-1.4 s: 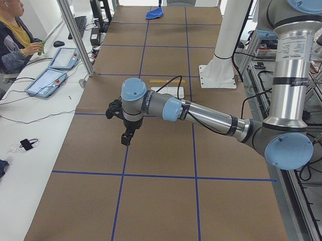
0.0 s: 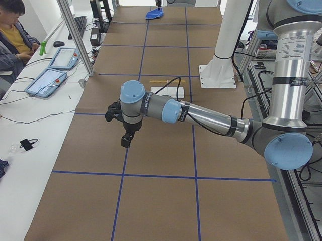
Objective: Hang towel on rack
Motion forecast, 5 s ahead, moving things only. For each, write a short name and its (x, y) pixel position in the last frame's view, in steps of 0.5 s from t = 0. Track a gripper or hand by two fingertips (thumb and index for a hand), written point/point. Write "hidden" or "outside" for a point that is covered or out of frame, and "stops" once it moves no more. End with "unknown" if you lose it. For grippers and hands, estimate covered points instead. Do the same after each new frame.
blue towel: (154, 14) (154, 14) (154, 14) (154, 14) (154, 14) (154, 14) (151, 17) (148, 22) (148, 31) (147, 38) (145, 41)
robot's left gripper: (128, 146)/(136, 131) (128, 146)/(136, 131) (128, 146)/(136, 131) (128, 146)/(136, 131) (128, 146)/(136, 131) (127, 147)/(135, 132) (127, 139)/(133, 123) (125, 123)/(129, 107) (121, 103)/(123, 88) (133, 83)/(130, 70) (145, 65)/(136, 54)
robot's right gripper: (159, 14)/(157, 10) (157, 15)/(154, 11) (159, 18)/(155, 15) (160, 21)/(156, 18) (160, 21)/(157, 20) (156, 19)/(156, 19) (147, 14)/(147, 14) (145, 16)/(145, 16) (145, 20)/(145, 20) (145, 25)/(145, 25) (140, 34)/(141, 34)

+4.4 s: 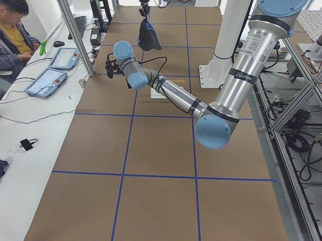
blue towel: (148, 38) (146, 40) (144, 42) (142, 45) (141, 46) (149, 56) (157, 67) (161, 72) (165, 78) (167, 81) (165, 82)
hand on the left: (31, 53)/(33, 55) (29, 49)/(32, 51) (27, 45)/(30, 48) (25, 41)/(29, 44) (17, 38)/(18, 36) (14, 37)/(15, 34) (14, 37)/(15, 34) (15, 37)/(17, 35) (16, 37)/(19, 36) (18, 36)/(21, 36) (21, 36)/(24, 36)
hand on the right: (35, 47)/(34, 51) (35, 47)/(34, 51) (35, 47)/(35, 51) (35, 47)/(35, 51) (35, 47)/(35, 51) (35, 47)/(35, 51) (33, 45)/(33, 49) (28, 41)/(27, 44) (23, 36)/(21, 40) (21, 33)/(19, 36) (22, 32)/(21, 35)
robot's left gripper: (130, 87)/(128, 73) (144, 69)/(136, 57) (147, 57)/(136, 49) (149, 55)/(137, 49) (147, 54)/(142, 51) (146, 51)/(145, 51) (147, 51)/(147, 50) (154, 55)/(154, 55) (166, 66)/(166, 66) (168, 73)/(168, 73) (168, 80)/(168, 80)
robot's right gripper: (145, 24)/(145, 24) (142, 32)/(142, 32) (138, 35)/(139, 35) (137, 34)/(137, 34) (137, 33)/(137, 33) (137, 33)/(138, 34) (136, 30)/(145, 31) (138, 29)/(147, 30) (145, 25)/(152, 25) stops

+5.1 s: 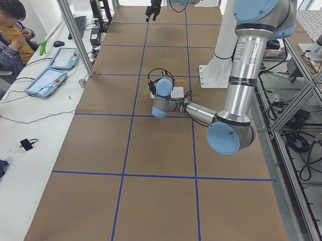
hand on the left: (21, 36)/(24, 36) (19, 32)/(21, 32) (16, 29)/(18, 28) (15, 28)/(18, 27) (18, 31)/(21, 31) (28, 42)/(31, 43) (29, 44)/(33, 45) (26, 40)/(29, 41) (22, 36)/(26, 36) (16, 32)/(18, 30) (6, 26)/(7, 23)
hand on the right: (23, 32)/(22, 35) (22, 31)/(20, 33) (22, 31)/(19, 32) (21, 31)/(18, 31) (21, 31)/(19, 31) (22, 32)/(20, 33) (23, 32)/(21, 34) (22, 32)/(21, 34) (22, 32)/(21, 34) (20, 29)/(17, 31) (15, 23)/(11, 24)
robot's left gripper: (168, 81)/(168, 81) (168, 86)/(168, 86) (170, 95)/(166, 88) (170, 102)/(164, 90) (156, 104)/(151, 90) (134, 120)/(133, 105) (114, 143)/(116, 127) (109, 158)/(115, 142) (116, 147)/(121, 131) (123, 148)/(128, 132) (130, 145)/(134, 129)
robot's right gripper: (147, 24)/(153, 23) (147, 24)/(153, 23) (147, 24)/(153, 23) (146, 24)/(153, 23) (146, 23)/(152, 22) (146, 20)/(151, 18) (148, 12)/(151, 9) (153, 9)/(155, 5) (159, 9)/(159, 5) stops

